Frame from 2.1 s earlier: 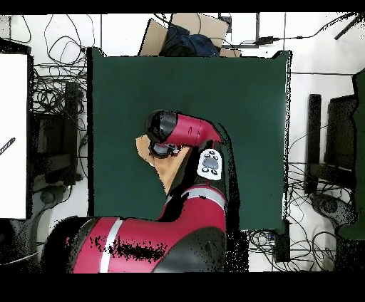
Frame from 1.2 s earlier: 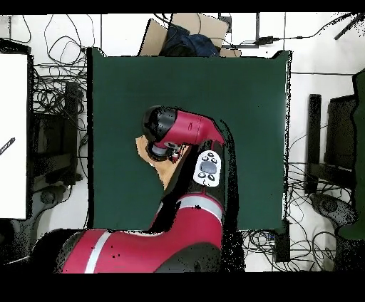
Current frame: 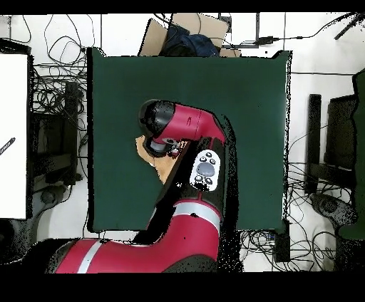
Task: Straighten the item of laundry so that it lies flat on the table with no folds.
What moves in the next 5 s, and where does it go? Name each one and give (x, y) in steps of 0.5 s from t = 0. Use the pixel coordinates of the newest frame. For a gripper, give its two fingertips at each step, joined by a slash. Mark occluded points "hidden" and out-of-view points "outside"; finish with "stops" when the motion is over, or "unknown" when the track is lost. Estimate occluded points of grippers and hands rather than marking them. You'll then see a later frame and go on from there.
gripper: (162, 153)/(173, 156) (159, 153)/(170, 155) (159, 149)/(170, 152) (159, 151)/(170, 153) (159, 151)/(170, 154) (160, 147)/(171, 149) (164, 136)/(174, 138) (165, 135)/(175, 137) (164, 138)/(173, 140) (163, 138)/(173, 140) (164, 141)/(174, 144)

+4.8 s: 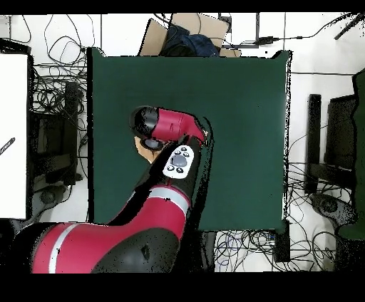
gripper: (164, 140)/(174, 142) (167, 141)/(177, 145) (167, 144)/(177, 148) (160, 146)/(170, 150) (157, 146)/(167, 149) (156, 144)/(166, 147) (156, 144)/(166, 148) (155, 141)/(165, 144) (151, 134)/(161, 137) stops

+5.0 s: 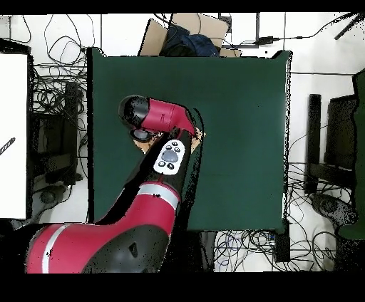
gripper: (152, 132)/(161, 135) (156, 136)/(166, 139) (161, 140)/(170, 144) (161, 141)/(171, 145) (162, 139)/(171, 143) (160, 132)/(169, 135) (159, 131)/(168, 134) (159, 131)/(168, 134) (161, 138)/(171, 142) (164, 146)/(174, 150) (165, 149)/(175, 153)

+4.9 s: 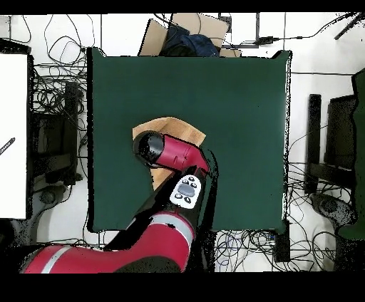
gripper: (165, 149)/(175, 153) (166, 153)/(176, 157) (167, 149)/(176, 154) (165, 146)/(174, 150) (165, 146)/(175, 150) (168, 147)/(177, 151) (171, 146)/(180, 150) (171, 146)/(180, 150) (173, 146)/(173, 146) stops

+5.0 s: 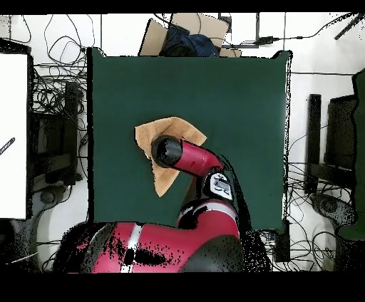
orange towel: (169, 150) (180, 158) (188, 166) (187, 167) (186, 167) (182, 169) (177, 171) stops
gripper: (174, 147)/(174, 147) (185, 155)/(185, 155) (193, 164)/(193, 164) (188, 163)/(197, 167) (187, 164)/(197, 167) (180, 166)/(190, 169) (165, 176)/(175, 179) (160, 176)/(171, 179) (158, 173)/(168, 176) (150, 180)/(160, 182) (148, 179)/(158, 181)

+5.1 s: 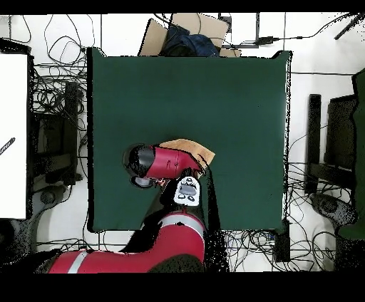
gripper: (149, 178)/(159, 180) (146, 171)/(156, 174) (143, 169)/(153, 173) (143, 169)/(153, 173) (145, 164)/(155, 167) (148, 162)/(157, 165) (153, 164)/(153, 164) (153, 164)/(153, 164) (153, 164)/(153, 164) (150, 164)/(150, 164) (148, 157)/(149, 158)

